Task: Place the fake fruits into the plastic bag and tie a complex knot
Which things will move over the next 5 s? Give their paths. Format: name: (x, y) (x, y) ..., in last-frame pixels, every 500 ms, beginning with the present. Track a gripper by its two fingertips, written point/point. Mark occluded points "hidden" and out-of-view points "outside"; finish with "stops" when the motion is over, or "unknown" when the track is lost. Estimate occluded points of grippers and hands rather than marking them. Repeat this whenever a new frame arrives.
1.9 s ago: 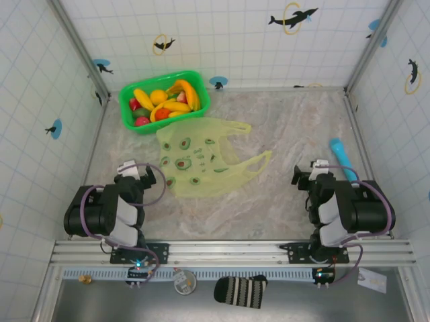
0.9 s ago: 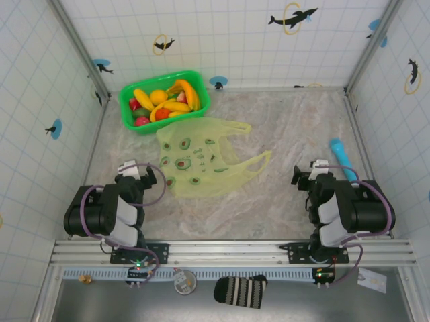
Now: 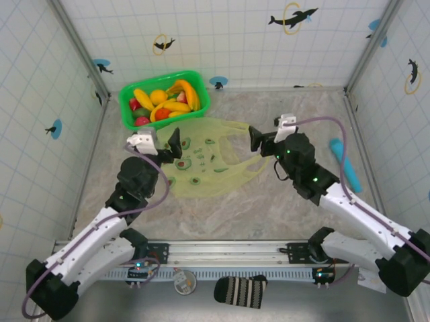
yellow-green avocado-print plastic bag: (204, 158) (204, 158) (204, 158) (204, 158) (231, 136) (252, 146) (248, 144) (244, 143) (241, 140) (231, 125) (223, 125)
robot's left gripper: (149, 128)/(176, 129) (158, 146)/(182, 142) (151, 152)/(176, 148) (146, 150)/(171, 145) (154, 134)/(179, 130) (161, 126)/(185, 123) (190, 127)/(208, 130) (236, 107)/(249, 125) (250, 88)/(265, 101) (249, 82)/(249, 82) (197, 101)/(197, 101)
robot's right gripper: (251, 128)/(277, 124) (261, 143)/(272, 153) (259, 150)/(265, 161) (260, 144)/(260, 144) (241, 79)/(241, 79) (228, 135)/(228, 135) (228, 180)/(228, 180) (222, 194)/(222, 194) (220, 196)/(220, 196) (236, 169)/(236, 169) (260, 139)/(260, 139)

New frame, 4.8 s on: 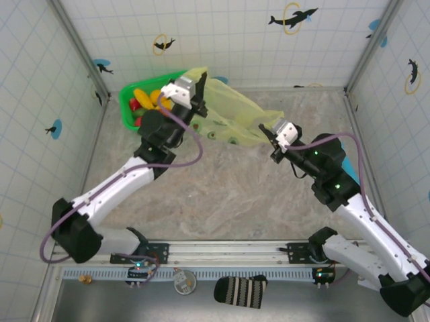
yellow-green avocado-print plastic bag: (225, 115) (220, 139) (216, 159) (211, 159) (206, 157) (203, 153) (200, 154) (201, 157) (205, 158) (209, 164) (212, 173)
green plastic fruit basket: (164, 102) (164, 102) (164, 102) (164, 102) (164, 102) (164, 102) (164, 102) (164, 102) (162, 102) (174, 102) (222, 104)
smooth yellow fake mango: (177, 107) (177, 107) (177, 107) (177, 107) (177, 107) (177, 107) (177, 107) (177, 107) (175, 106) (186, 109) (231, 113)
red-orange fake tangerine: hidden hidden (162, 115) (162, 115) (162, 115) (162, 115) (162, 115) (162, 115) (162, 116) (173, 119) (216, 119)
wrinkled oblong yellow fake fruit: (143, 99) (143, 99) (143, 99) (143, 99) (143, 99) (143, 99) (143, 99) (143, 99) (139, 98) (157, 102) (208, 103)
robot's left gripper: (207, 74)/(207, 74) (198, 130)/(200, 131) (193, 127)/(194, 127) (180, 134)/(181, 134) (158, 138)/(158, 138) (163, 146)/(163, 146) (186, 165)/(186, 165) (193, 170)/(193, 170) (193, 170)/(193, 170) (192, 169)/(192, 169) (189, 167)/(189, 167)
robot's right gripper: (260, 127)/(260, 127) (251, 167)/(251, 167) (245, 166)/(245, 166) (237, 167)/(251, 146) (233, 156)/(247, 137) (249, 112)/(264, 106) (212, 101)/(226, 102) (206, 99)/(213, 101) (204, 99)/(207, 101) (212, 103)/(214, 104) (262, 111)/(263, 112)

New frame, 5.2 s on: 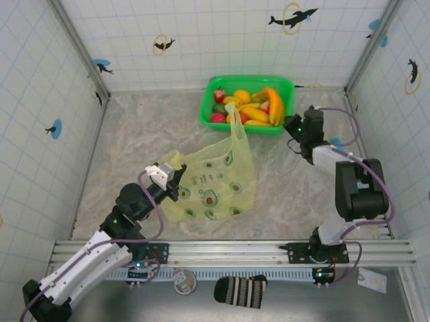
yellow-green avocado-print plastic bag: (212, 178) (205, 181) (202, 168) (202, 136) (212, 150) (221, 158) (218, 166) (217, 155) (217, 148) (215, 145) (212, 144)
green plastic fruit basket: (247, 105) (275, 114) stops
smooth yellow fake mango: (255, 114) (281, 124) (282, 128) stops
red-orange fake tangerine: (239, 118) (264, 126) stops
wrinkled oblong yellow fake fruit: (234, 103) (260, 108) stops
robot's left gripper: (185, 166)/(185, 166) (169, 155)/(169, 155) (182, 120)/(183, 120) (206, 119)/(206, 119) (208, 168)/(208, 168) (207, 177)/(207, 177) (197, 168)/(197, 168) (200, 169)/(200, 170) (200, 159)/(201, 159) (187, 152)/(187, 152) (184, 149)/(184, 149)
robot's right gripper: (286, 117)/(287, 119) (312, 129)/(315, 133) (292, 109)/(303, 113) (246, 127)/(249, 125) (228, 146)/(229, 145) (206, 162)/(218, 155) (212, 174)/(230, 159) (206, 153)/(226, 138) (217, 137)/(231, 129) (279, 107)/(293, 111) (272, 115)/(286, 116)

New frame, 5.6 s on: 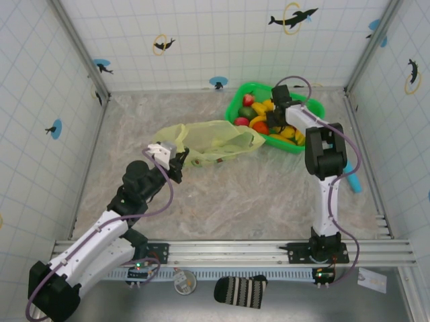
smooth yellow fake mango: (283, 129) (282, 131) (282, 126) (281, 114) (281, 102) (261, 88) (215, 137) (205, 150) (203, 149) (200, 148) (198, 147)
robot's right gripper: (270, 122)/(284, 120) (273, 117)/(281, 116) (272, 123)/(287, 120) (276, 131)/(286, 128) (277, 112)/(287, 110) (251, 89)/(261, 85) (206, 140)/(213, 134) (192, 144)/(204, 130) (193, 135)/(207, 119) (263, 88)/(278, 88) (260, 110)/(275, 115)

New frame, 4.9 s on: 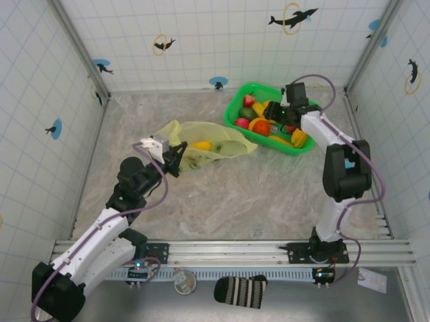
yellow-green avocado-print plastic bag: (204, 143) (203, 144) (200, 150) (197, 166) (196, 168) (191, 177) (192, 180) (196, 172) (201, 164) (203, 159) (202, 157)
green plastic fruit basket: (274, 118) (275, 120) (276, 131) (275, 146) stops
smooth yellow fake mango: (198, 147) (198, 147) (196, 151) (194, 158) (196, 161) (202, 175) (203, 178) (202, 175) (201, 172) stops
red-orange fake tangerine: (261, 128) (261, 131) (263, 143) (261, 157) (239, 144) (194, 160) (193, 160) (190, 159) (187, 158) stops
wrinkled oblong yellow fake fruit: (260, 111) (260, 112) (259, 123) (256, 142) (256, 142) (256, 142) (256, 142) hidden hidden hidden hidden
robot's left gripper: (185, 143)/(186, 143) (183, 142)/(183, 142) (179, 141)/(179, 141) (177, 140)/(177, 141) (177, 143)/(178, 143) (176, 144)/(176, 144) (179, 155)/(179, 155) (178, 151)/(178, 151) (174, 143)/(174, 144) (180, 138)/(180, 138) (177, 130)/(177, 131)
robot's right gripper: (264, 112)/(278, 116) (250, 124)/(266, 127) (257, 142)/(270, 145) (260, 149)/(272, 154) (237, 132)/(249, 133) (187, 159)/(199, 154) (183, 160)/(196, 155) (177, 158)/(198, 150) (205, 133)/(226, 125) (186, 134)/(203, 127) (201, 118)/(206, 116)

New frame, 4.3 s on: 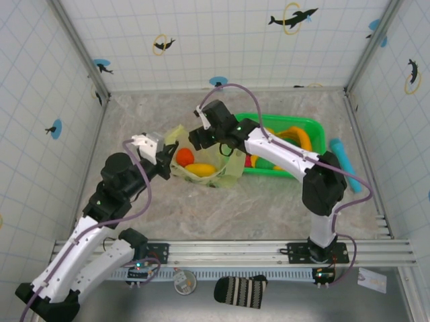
yellow-green avocado-print plastic bag: (204, 160) (203, 158) (202, 156) (199, 156) (193, 159) stops
smooth yellow fake mango: (200, 170) (198, 170) (197, 171) (194, 174) (190, 179) stops
red-orange fake tangerine: (185, 158) (185, 157) (184, 157) (181, 160) (174, 168) (171, 171) stops
wrinkled oblong yellow fake fruit: hidden hidden hidden (256, 142) (256, 142) (256, 138) (255, 137) (254, 138) (254, 138) (237, 137) (209, 134)
robot's left gripper: (177, 143)/(177, 143) (178, 132)/(179, 132) (169, 129)/(169, 129) (151, 125)/(151, 125) (145, 125)/(145, 125) (165, 137)/(165, 137) stops
robot's right gripper: (191, 138)/(210, 129) (195, 123)/(199, 122) (204, 96)/(211, 95) (266, 111)/(278, 114) (258, 144)/(273, 148) (253, 146)/(263, 151) (253, 138)/(262, 143) (255, 137)/(264, 143) (250, 137)/(257, 142) (262, 125)/(269, 129) (230, 120)/(238, 117)

